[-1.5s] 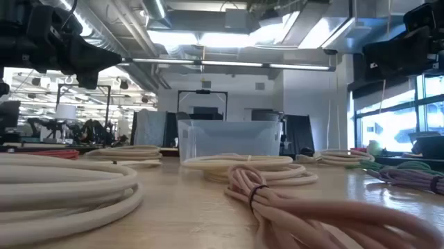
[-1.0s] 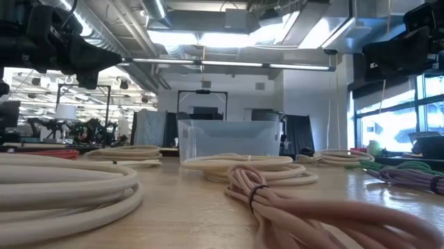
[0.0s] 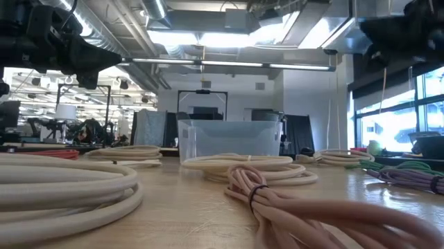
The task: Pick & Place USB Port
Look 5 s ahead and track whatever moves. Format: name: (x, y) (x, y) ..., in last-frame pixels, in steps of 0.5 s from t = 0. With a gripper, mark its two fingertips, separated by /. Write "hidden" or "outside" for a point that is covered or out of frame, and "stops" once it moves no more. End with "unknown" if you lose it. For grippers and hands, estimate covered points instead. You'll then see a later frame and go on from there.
coiled white USB cable: (336, 158) (336, 158) (336, 158) (336, 158) (336, 158) (336, 158) (336, 158) (336, 158) (338, 154) (341, 130) (290, 121)
robot's left gripper: (120, 59)/(120, 58) (123, 61)/(123, 60) (118, 44)/(118, 43) outside (132, 6)/outside (135, 13)/(136, 4) (134, 18)/(136, 9) (134, 18)/(136, 10) (133, 24)/(135, 16) (131, 27)/(134, 20) (130, 29)/(133, 21)
robot's right gripper: (360, 21)/(357, 23) outside/(373, 1) outside outside (356, 57)/(357, 57) (340, 101)/(344, 102) (336, 137)/(340, 137) (328, 169)/(329, 164) (329, 165)/(329, 165) (333, 116)/(334, 116) (249, 43)/(250, 44)

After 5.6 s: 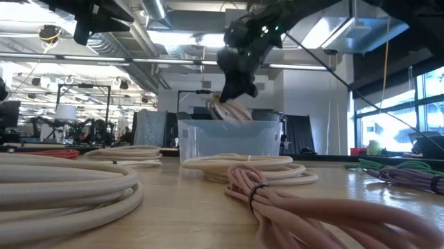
coiled white USB cable: (229, 111) (226, 121) hidden hidden hidden hidden hidden hidden hidden hidden hidden
robot's left gripper: (130, 29)/(133, 21) (130, 29)/(133, 22) (130, 29)/(133, 22) (130, 30)/(133, 22) (119, 60)/(122, 54) (113, 118)/(113, 117) (151, 114)/(150, 116) (131, 134)/(131, 134) (120, 131)/(130, 130) (114, 139)/(123, 139) (109, 149)/(118, 149)
robot's right gripper: (221, 104)/(221, 105) (221, 135)/(221, 135) (221, 152)/(222, 152) (215, 145)/(222, 147) (213, 49)/(217, 54) (257, 12)/(260, 17) (257, 15)/(260, 21) (263, 19)/(265, 24) stops

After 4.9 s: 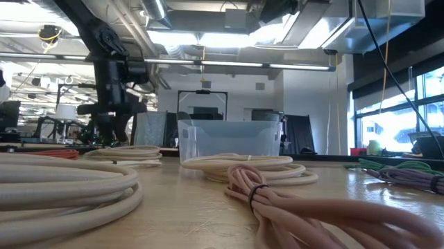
coiled white USB cable: (123, 154) (128, 132) (139, 112) (181, 96) (222, 80) (228, 109) (230, 124) hidden hidden hidden hidden
robot's left gripper: (110, 144)/(119, 144) (111, 159)/(113, 160) (148, 92)/(150, 90) (200, 40)/(201, 38) (216, 93)/(217, 93) (219, 122)/(220, 122) (223, 127)/(224, 128) (219, 144)/(220, 145) (220, 148)/(222, 150) (221, 124)/(227, 128) (198, 39)/(205, 33)
robot's right gripper: (261, 18)/(263, 23) (261, 18)/(263, 23) (264, 20)/(266, 25) (267, 22)/(269, 27) (272, 26)/(274, 30) stops

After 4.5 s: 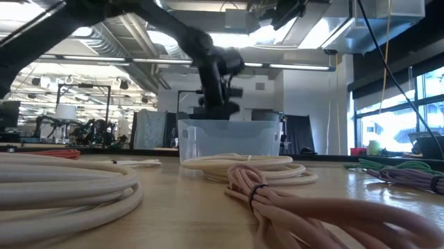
coiled white USB cable: (64, 198) (64, 198) (64, 198) (64, 198) (64, 198) (64, 198) (64, 198) (60, 194) (58, 147) (128, 31) (234, 25)
robot's left gripper: (221, 124)/(227, 128) (198, 39)/(205, 33) outside (178, 24)/(171, 5) (140, 61)/(122, 41) (92, 118)/(63, 96) (83, 153)/(56, 141) (69, 182)/(52, 176) (64, 129)/(61, 126) (181, 38)/(180, 35) (216, 30)/(216, 29)

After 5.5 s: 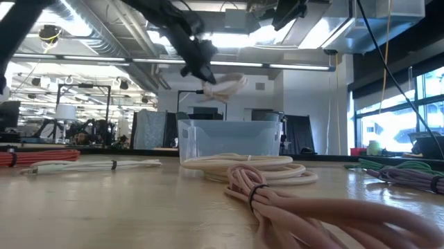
coiled white USB cable: (223, 88) (232, 109) (231, 126) hidden hidden hidden hidden hidden hidden hidden hidden
robot's left gripper: (216, 83)/(217, 83) (222, 104)/(223, 103) (223, 129)/(224, 129) (224, 135)/(224, 135) (221, 131)/(226, 131) (224, 46)/(229, 41) outside outside outside outside outside
robot's right gripper: (272, 27)/(275, 31) (272, 27)/(275, 31) (273, 27)/(275, 31) (275, 28)/(277, 32) (276, 29)/(278, 32) (282, 31)/(283, 35) (318, 18)/(318, 28) (328, 25)/(331, 44) (303, 86)/(309, 100) (280, 79)/(287, 89) (260, 124)/(267, 131)

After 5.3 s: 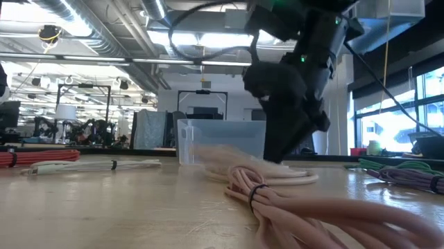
coiled white USB cable: (253, 167) (279, 158) (284, 172) (284, 172) (289, 173) (299, 153) (276, 87) (233, 53) (225, 90) (224, 122) (224, 128)
robot's right gripper: (268, 161)/(276, 163) (281, 168)/(281, 168) (295, 81)/(295, 82) (295, 108)/(301, 115) (298, 185)/(304, 178) (296, 179)/(297, 178) (285, 65)/(286, 65) (234, 62)/(235, 63) (231, 96)/(232, 97) (234, 130)/(235, 130) (235, 142)/(236, 142)

